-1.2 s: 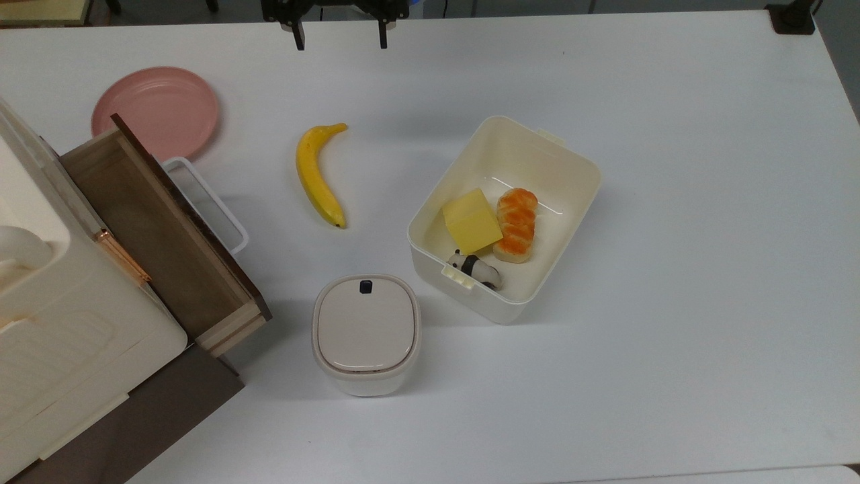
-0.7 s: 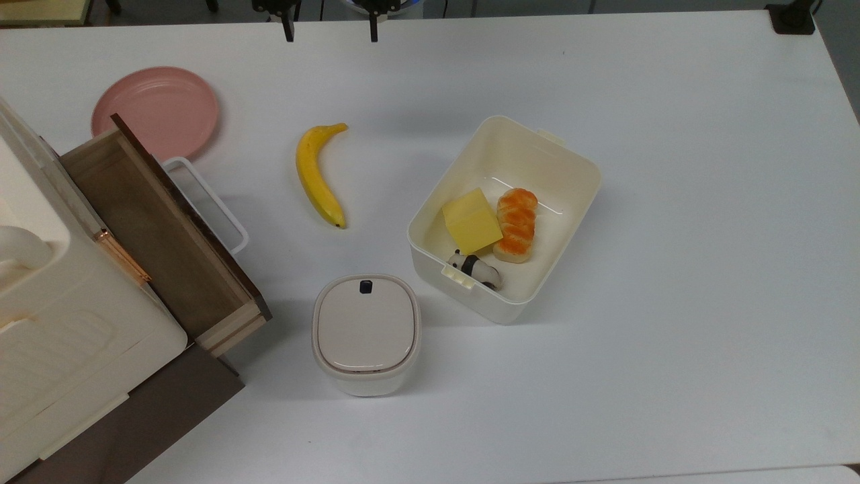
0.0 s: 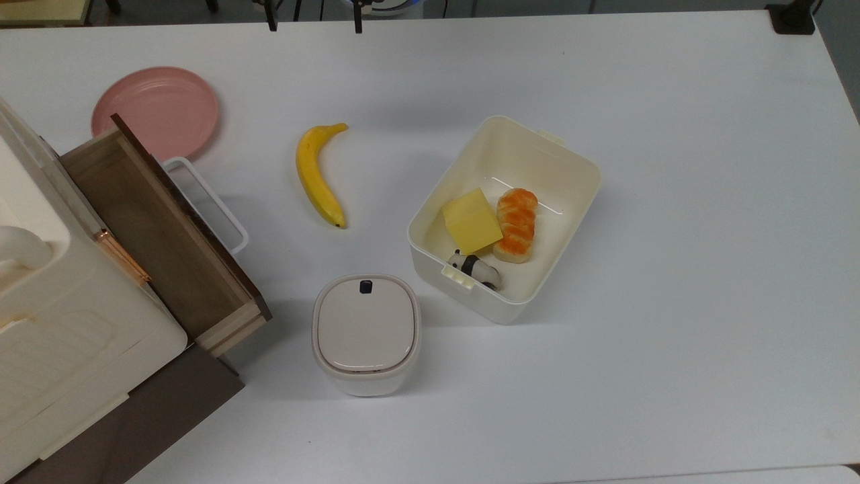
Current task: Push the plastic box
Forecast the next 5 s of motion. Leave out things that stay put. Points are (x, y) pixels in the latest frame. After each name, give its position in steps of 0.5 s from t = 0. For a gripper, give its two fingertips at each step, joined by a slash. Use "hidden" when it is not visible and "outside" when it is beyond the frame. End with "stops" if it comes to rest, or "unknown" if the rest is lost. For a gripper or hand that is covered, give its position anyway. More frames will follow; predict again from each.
gripper: (279, 26)/(355, 28) (276, 26)/(352, 28) (280, 26)/(357, 28) (308, 54)/(376, 35) (332, 106)/(383, 70) (354, 163)/(400, 126) (393, 162)/(433, 122) (400, 163)/(439, 123) (411, 169)/(447, 128) stops

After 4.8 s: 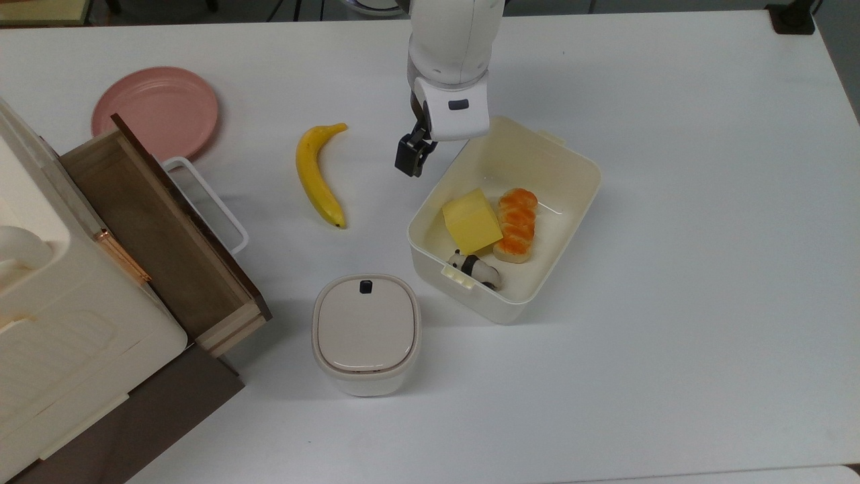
cream plastic box: (504, 218) (504, 218) (504, 218) (504, 218) (513, 224) (527, 233) (542, 242) (554, 247) stops
yellow cube: (472, 222) (472, 222) (472, 222) (472, 222) (480, 226) (494, 237) (506, 246) (517, 251) stops
bread roll: (515, 225) (515, 225) (515, 225) (515, 225) (523, 229) (537, 238) (549, 245) (560, 250) stops
toy panda: (476, 270) (476, 270) (476, 270) (476, 270) (486, 276) (500, 286) (513, 294) (524, 300) stops
purple cube: hidden hidden hidden hidden hidden hidden hidden hidden hidden (364, 63) (396, 130)
gripper: (416, 173)/(450, 131) (416, 174)/(451, 133) (427, 179)/(460, 136) (429, 185)/(462, 142) (439, 193)/(470, 151) (439, 220)/(469, 177) (458, 224)/(487, 181) (469, 230)/(497, 187) (387, 186)/(422, 146) (352, 156)/(387, 116) (351, 155)/(388, 116)

